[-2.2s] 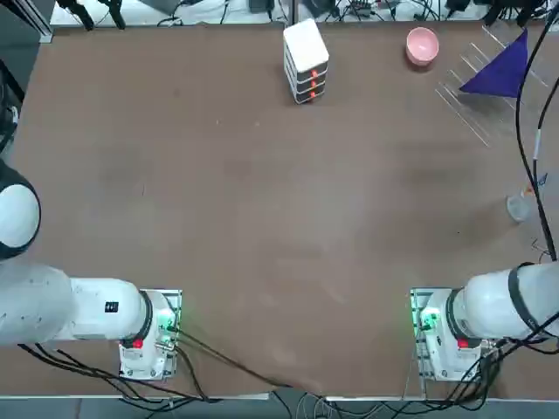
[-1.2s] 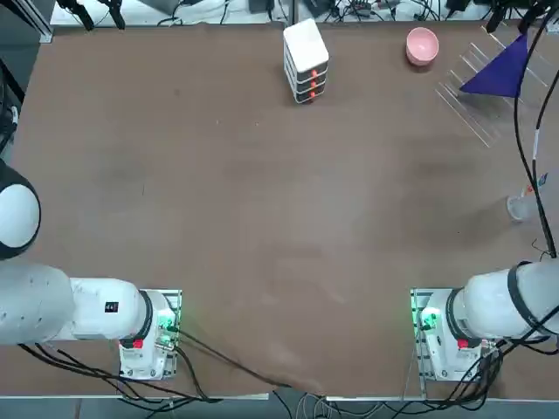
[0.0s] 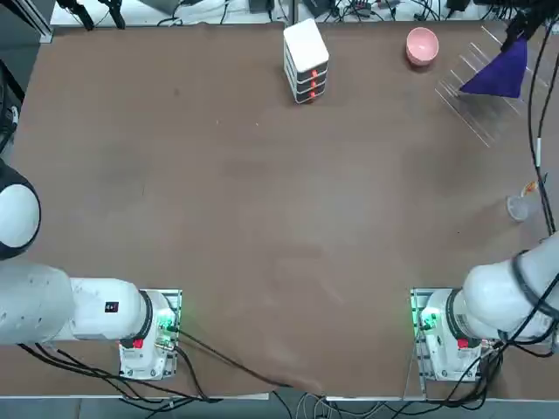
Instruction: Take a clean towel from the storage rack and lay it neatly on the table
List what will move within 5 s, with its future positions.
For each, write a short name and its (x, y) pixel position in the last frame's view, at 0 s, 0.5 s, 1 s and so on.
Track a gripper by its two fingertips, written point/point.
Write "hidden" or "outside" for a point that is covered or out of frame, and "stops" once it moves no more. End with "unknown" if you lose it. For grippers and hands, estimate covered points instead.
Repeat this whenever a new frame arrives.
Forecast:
purple towel: (501, 72) (501, 72) (501, 72) (501, 72) (501, 72) (501, 72) (502, 72) (504, 72) (510, 64) (504, 70) (482, 91)
right gripper: (503, 50)/(521, 43) (514, 49)/(522, 41) (521, 44)/(525, 38) (516, 44)/(521, 41) (513, 44)/(516, 42) (513, 44)/(516, 42) (514, 45)/(517, 43) (519, 43)/(521, 41) (531, 28)/(534, 26) (523, 32)/(526, 31) (500, 48)/(503, 47)

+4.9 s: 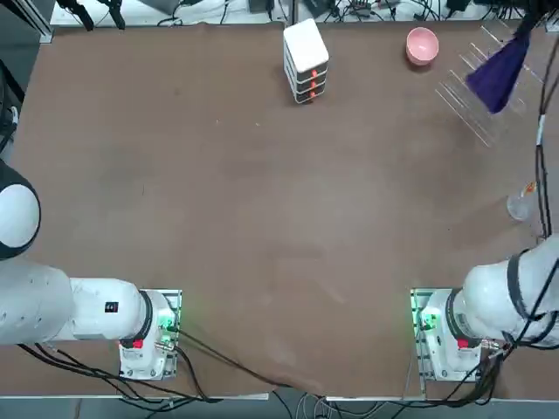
purple towel: (500, 75) (449, 113) (414, 137) (405, 143) (396, 148) (392, 153) (397, 154) (398, 155) (401, 152) stops
right gripper: (517, 35)/(520, 34) (462, 76)/(465, 76) (422, 107)/(425, 107) (416, 115)/(419, 115) (411, 123)/(413, 123) (408, 130)/(411, 130) (412, 134)/(415, 134) (411, 134)/(414, 134) (418, 127)/(421, 127) (426, 118)/(435, 116) (434, 110)/(450, 106)

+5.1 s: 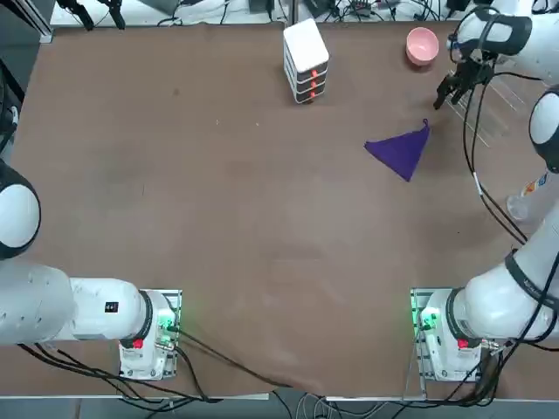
right gripper: (436, 108)/(453, 103) (436, 104)/(456, 109) (427, 112)/(446, 122) (418, 122)/(435, 133) (418, 125)/(432, 134) (418, 127)/(431, 135) (420, 129)/(428, 133) (422, 130)/(425, 132) (419, 133)/(422, 135) (408, 141)/(412, 142) (395, 152)/(398, 153)

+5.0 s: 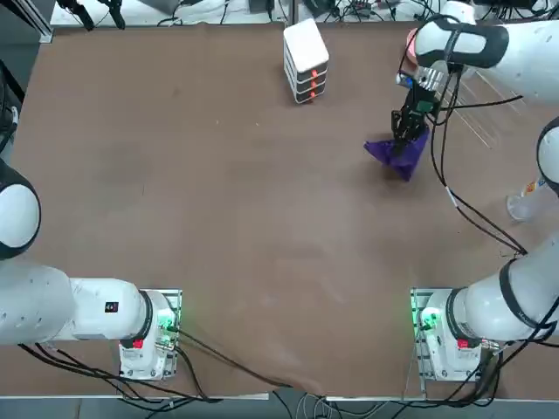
purple towel: (399, 154) (397, 156) (393, 164) (390, 170) stops
right gripper: (395, 152)/(398, 153) (385, 165)/(389, 166) (379, 170)/(387, 172) (375, 171)/(388, 174) (379, 150)/(400, 154) (395, 114)/(419, 121) (412, 93)/(437, 97) (430, 72)/(456, 73) (396, 101)/(419, 102) (367, 130)/(386, 128) (361, 145)/(377, 142)

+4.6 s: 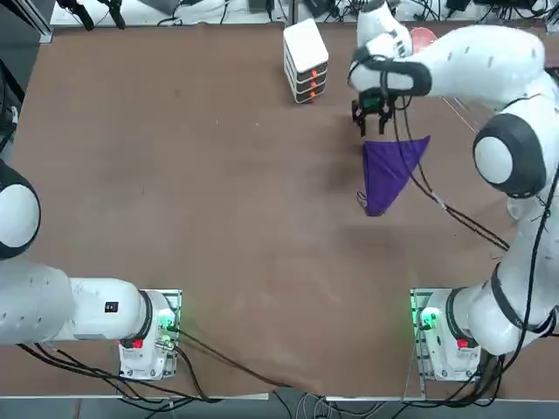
right gripper: (362, 136)/(382, 134) (360, 148)/(376, 145) (360, 154)/(374, 149) (361, 153)/(375, 149) (362, 152)/(375, 149) (364, 152)/(373, 149) (366, 151)/(370, 150) (371, 148)/(374, 148) (381, 142)/(384, 142) (396, 151)/(399, 151) (420, 170)/(424, 170)

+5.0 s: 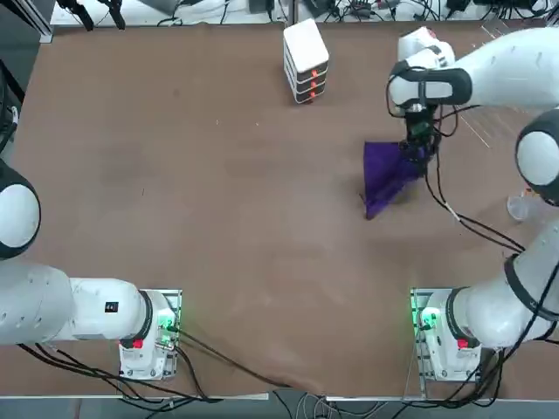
purple towel: (392, 173) (397, 178) (403, 184) stops
right gripper: (420, 170)/(424, 170) (431, 180)/(437, 179) (441, 189)/(449, 188) (445, 182)/(459, 180) (443, 157)/(465, 155) (440, 133)/(467, 131) (432, 120)/(459, 119) (429, 152)/(455, 148) (427, 202)/(449, 192) (425, 209)/(443, 200) (424, 217)/(437, 208)

